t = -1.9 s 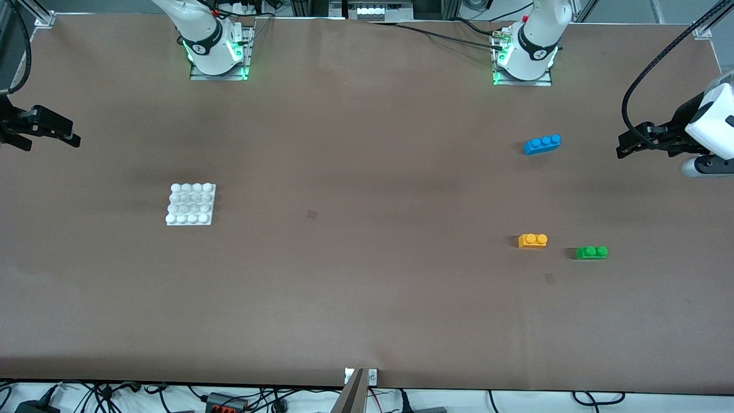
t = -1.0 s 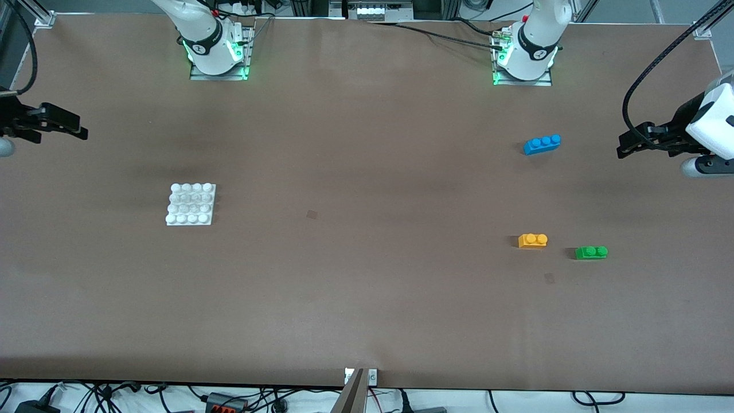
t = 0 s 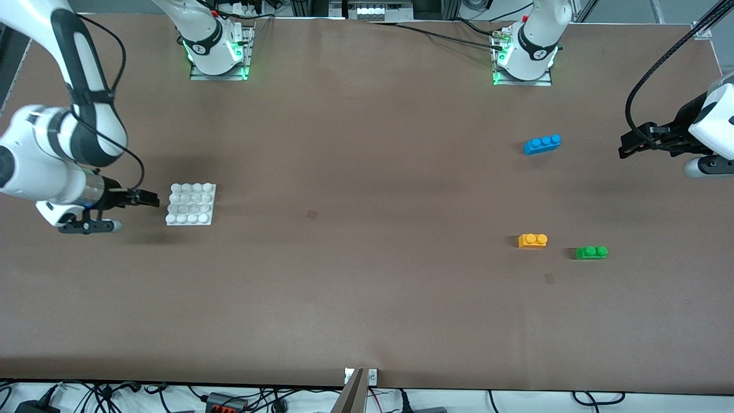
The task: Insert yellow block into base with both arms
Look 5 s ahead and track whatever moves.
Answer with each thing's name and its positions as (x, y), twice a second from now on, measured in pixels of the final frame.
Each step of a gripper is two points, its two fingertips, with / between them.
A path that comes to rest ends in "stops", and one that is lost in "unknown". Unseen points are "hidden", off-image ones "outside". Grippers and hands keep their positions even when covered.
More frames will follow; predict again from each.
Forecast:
white studded base: (192, 204) (192, 204) (192, 204) (192, 204) (192, 204) (199, 204) (239, 205) (282, 207) (323, 207) (355, 205) (368, 201)
robot's left gripper: (621, 154)/(668, 153) (622, 154)/(668, 153) (622, 154)/(669, 153) (623, 154)/(670, 153) (624, 154)/(670, 153) (624, 154)/(670, 153) (606, 164)/(650, 163) (548, 216)/(585, 218) (526, 232)/(559, 235) stops
robot's right gripper: (126, 205)/(157, 204) (149, 211)/(176, 210) (158, 206)/(184, 205) (166, 207)/(191, 203) (169, 209)/(186, 205) (174, 209)/(191, 205) (215, 211)/(231, 205) (260, 212)/(273, 209) (298, 213)/(312, 212) (333, 207)/(348, 206) (347, 202)/(361, 200)

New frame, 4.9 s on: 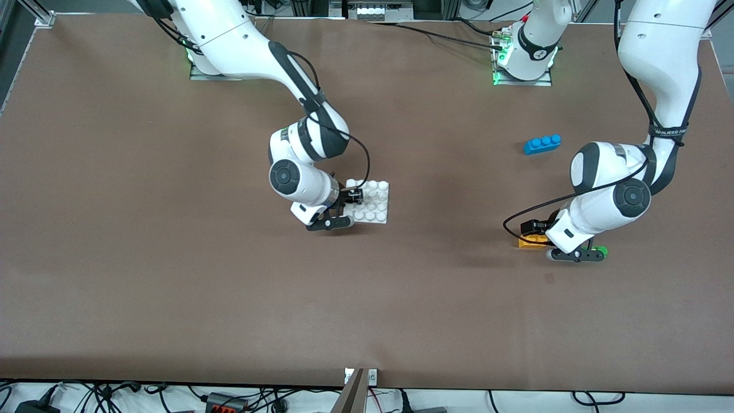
yellow block: (532, 241) (532, 241) (532, 241) (532, 241) (532, 241) (532, 243) (509, 239) hidden hidden hidden (375, 193)
robot's left gripper: (525, 234)/(555, 235) (523, 238)/(554, 240) (520, 239)/(550, 241) (519, 240)/(549, 242) (520, 240)/(544, 242) (523, 243)/(544, 245) (504, 235)/(528, 241) (440, 216)/(463, 219) (378, 192)/(400, 195) (362, 191)/(383, 193) (363, 192)/(384, 194)
robot's right gripper: (344, 204)/(358, 202) (345, 205)/(365, 201) (293, 206)/(326, 199) (172, 183)/(215, 181) (109, 160)/(155, 160) (72, 163)/(116, 159) (36, 137)/(84, 134) (11, 132)/(58, 132) (28, 132)/(75, 130) stops

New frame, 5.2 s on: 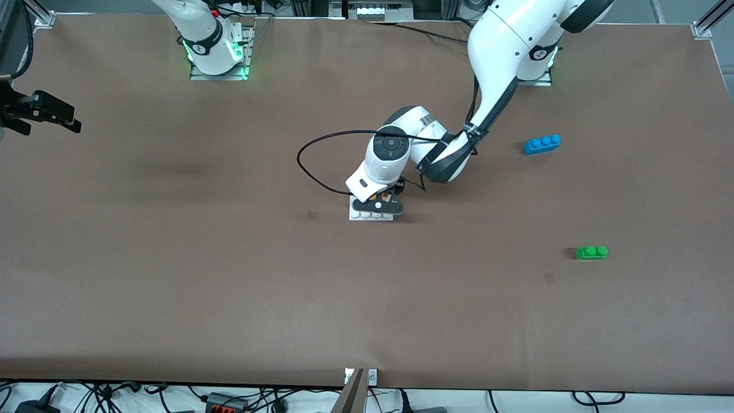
robot's left gripper: (363, 192)/(384, 194) (363, 192)/(384, 194) (363, 192)/(384, 193) (363, 192)/(384, 193) (364, 191)/(385, 191) (363, 189)/(384, 190) (365, 191)/(386, 192) (362, 197)/(391, 197) (418, 215)/(453, 213) (528, 219)/(566, 214) (603, 186)/(647, 180)

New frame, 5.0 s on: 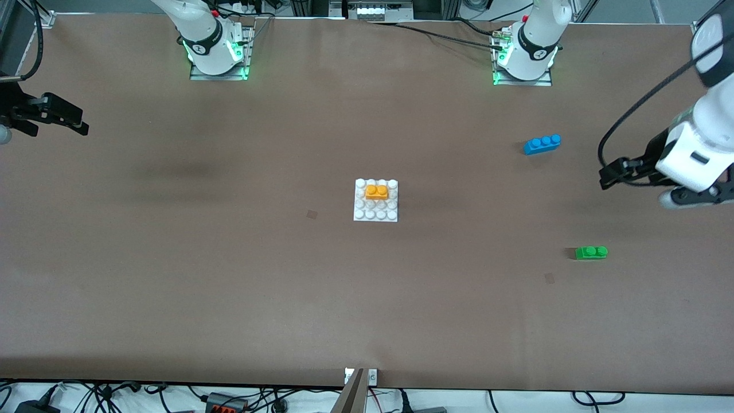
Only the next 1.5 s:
robot's left gripper: (603, 185)/(647, 180) (596, 176)/(639, 171) (597, 173)/(641, 168) (598, 169)/(643, 171)

